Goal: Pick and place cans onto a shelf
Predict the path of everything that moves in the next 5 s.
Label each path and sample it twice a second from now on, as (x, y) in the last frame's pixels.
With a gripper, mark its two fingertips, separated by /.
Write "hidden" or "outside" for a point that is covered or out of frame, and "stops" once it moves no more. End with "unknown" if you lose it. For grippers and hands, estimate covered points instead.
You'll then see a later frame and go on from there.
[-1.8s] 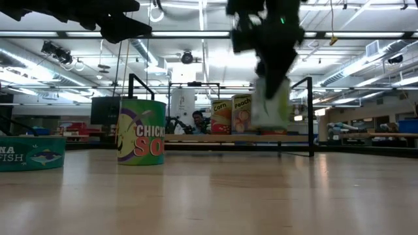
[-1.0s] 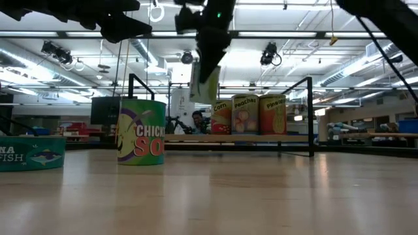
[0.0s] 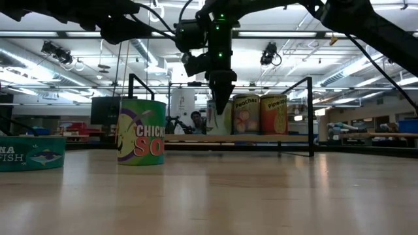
robot's left gripper: (151, 31)/(139, 9) (151, 32)/(138, 10) (151, 32)/(138, 10) (151, 32)/(138, 10) (146, 38)/(129, 18) (128, 51)/(100, 32) (127, 54)/(99, 35) (115, 92)/(82, 78) (127, 122)/(115, 112) (140, 133)/(135, 132) (157, 123)/(162, 118)
robot's right gripper: (219, 114)/(217, 110) (219, 103)/(216, 97) (197, 98)/(196, 92) (204, 106)/(204, 98) (182, 67)/(182, 70) (171, 75)/(168, 79) (172, 119)/(170, 115) (197, 110)/(195, 105) (224, 96)/(223, 92) (242, 88)/(238, 87) (253, 71)/(244, 70)

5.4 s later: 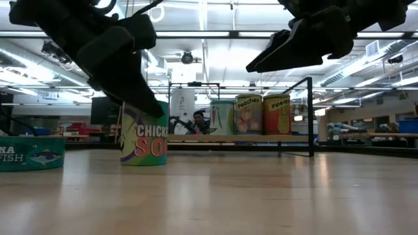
chicken soup can: (144, 133) (162, 113) (181, 97) (192, 104) (198, 117) stops
robot's left gripper: (156, 119)/(160, 116) (163, 111)/(168, 104) (193, 85)/(203, 80) (188, 97)/(199, 94) (198, 114)/(208, 112) (198, 115)/(206, 114) (198, 115)/(207, 114) (189, 101)/(194, 104) (182, 82)/(184, 81) (140, 67)/(124, 46) (65, 36)/outside
robot's right gripper: (256, 70)/(247, 69) (254, 65)/(247, 66) (260, 58)/(250, 60) (255, 57)/(246, 56) (256, 61)/(244, 61) (256, 60)/(244, 60) (256, 59)/(244, 60) (255, 55)/(243, 58) (255, 53)/(243, 57) (254, 49)/(242, 55) (253, 47)/(242, 54)

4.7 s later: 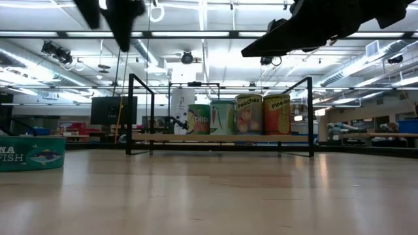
teal tuna can: (27, 153) (27, 153) (27, 153) (27, 153) (27, 153) (27, 153) (27, 153) (32, 152) (167, 91) (182, 117) (193, 125)
robot's left gripper: (126, 53)/(97, 32) (47, 29)/outside (30, 94)/outside (5, 107)/outside (4, 148)/outside (28, 154)/outside (41, 161)/(10, 166) (46, 161)/(26, 162) (167, 103)/(169, 95) (186, 124)/(188, 123) (191, 128)/(196, 127)
robot's right gripper: (254, 48)/(242, 54) (253, 47)/(242, 54) (253, 45)/(241, 52) (253, 43)/(240, 50) (252, 41)/(238, 50) (250, 39)/(237, 48) (242, 48)/(231, 52) (240, 52)/(230, 55) (257, 53)/(244, 59) (256, 61)/(245, 65) (260, 72)/(252, 75)

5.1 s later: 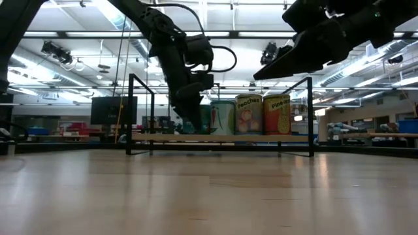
robot's left gripper: (194, 128)/(200, 128) (194, 133)/(199, 133) (194, 134)/(199, 133) (192, 135)/(197, 133) (193, 135)/(198, 133) (197, 128)/(202, 130) (190, 111)/(193, 109) (178, 108)/(180, 106) (180, 110)/(182, 115) (186, 111)/(188, 119) (189, 111)/(192, 125)
robot's right gripper: (262, 74)/(253, 77) (264, 73)/(255, 78) (265, 71)/(256, 78) (263, 67)/(255, 74) (264, 67)/(254, 73) (263, 65)/(254, 72) (264, 65)/(254, 72) (263, 62)/(253, 69) stops

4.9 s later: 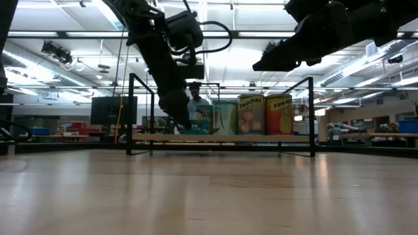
robot's left gripper: (188, 114)/(190, 126) (192, 104)/(196, 116) (200, 88)/(202, 92) (205, 87)/(215, 89) (209, 103)/(217, 105) (218, 106)/(223, 107) (217, 108)/(221, 108) (222, 103)/(225, 106) (217, 107)/(219, 110) (213, 82)/(214, 81) (203, 71)/(200, 58)
robot's right gripper: (262, 60)/(253, 68) (262, 60)/(253, 68) (258, 66)/(254, 73) (257, 66)/(253, 72) (258, 66)/(254, 72) (258, 65)/(254, 72) (259, 66)/(254, 72) (259, 66)/(254, 73) (259, 67)/(254, 73) (241, 39)/(244, 43) (263, 52)/(276, 56)

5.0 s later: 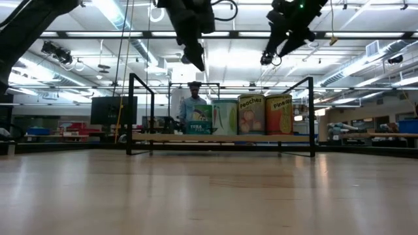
robot's left gripper: (203, 71)/(200, 58) (207, 68)/(207, 57) (195, 65)/(193, 52) (174, 33)/(170, 14) (168, 17)/outside (146, 41)/(142, 24) (125, 48)/(122, 31) (117, 46)/(112, 29) (118, 52)/(111, 37) (117, 47)/(111, 38) (117, 48)/(111, 38)
robot's right gripper: (263, 52)/(276, 56) (272, 51)/(282, 55) (282, 8)/(284, 23) outside outside outside/(316, 10) (338, 4)/(322, 27) (340, 10)/(326, 30) (336, 32)/(321, 50) (334, 44)/(320, 60) (334, 43)/(320, 60)

